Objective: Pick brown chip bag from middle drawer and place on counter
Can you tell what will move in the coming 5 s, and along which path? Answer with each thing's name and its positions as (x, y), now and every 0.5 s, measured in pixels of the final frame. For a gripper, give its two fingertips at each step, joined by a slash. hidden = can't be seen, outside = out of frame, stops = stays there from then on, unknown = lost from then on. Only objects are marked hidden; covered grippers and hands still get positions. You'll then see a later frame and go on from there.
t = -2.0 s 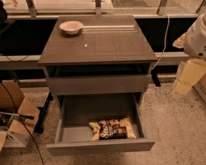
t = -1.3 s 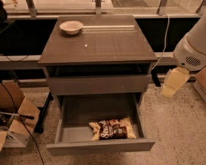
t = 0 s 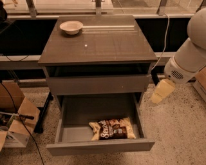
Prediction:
brown chip bag: (113, 129) (113, 129) (113, 129) (113, 129) (113, 129) (113, 129) (113, 129) (113, 129) (112, 129) (114, 129) (115, 125)
robot gripper with yellow fingers: (152, 103)/(167, 68) (134, 103)/(154, 79) (124, 104)/(147, 88) (118, 107)/(141, 97) (113, 111)/(138, 104) (108, 117)/(136, 112) (105, 123)/(133, 122) (107, 127)/(131, 128) (111, 130)/(127, 129) (116, 128)/(127, 128) (120, 123)/(128, 123)

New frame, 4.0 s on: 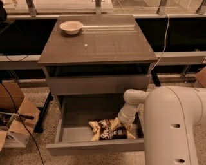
brown chip bag: (112, 129) (114, 129) (115, 125) (117, 118) (120, 108) (133, 94) (145, 74) (150, 56) (150, 49) (145, 42) (131, 36)
robot gripper with yellow fingers: (111, 130)/(127, 129) (116, 128)/(127, 128) (120, 123)/(128, 123) (124, 116)/(130, 115) (131, 105)/(135, 103) (146, 89)/(149, 86) (159, 67)/(162, 63) (164, 48)/(167, 44) (165, 40)/(168, 37) (160, 34)/(163, 30) (144, 28)/(147, 25)

